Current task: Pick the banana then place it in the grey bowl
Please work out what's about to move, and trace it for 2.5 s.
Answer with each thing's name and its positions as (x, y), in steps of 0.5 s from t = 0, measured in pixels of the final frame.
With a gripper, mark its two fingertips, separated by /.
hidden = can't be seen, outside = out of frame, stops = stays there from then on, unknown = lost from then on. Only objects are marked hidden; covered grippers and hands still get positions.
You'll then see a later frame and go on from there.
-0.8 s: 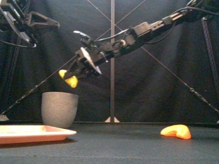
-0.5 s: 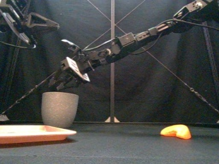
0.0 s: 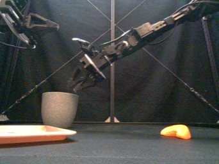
right gripper: (68, 89)/(75, 91) (103, 51)/(104, 60) (142, 28)/(140, 39) (145, 30)/(142, 40) (148, 31)/(145, 41) (151, 32)/(148, 42)

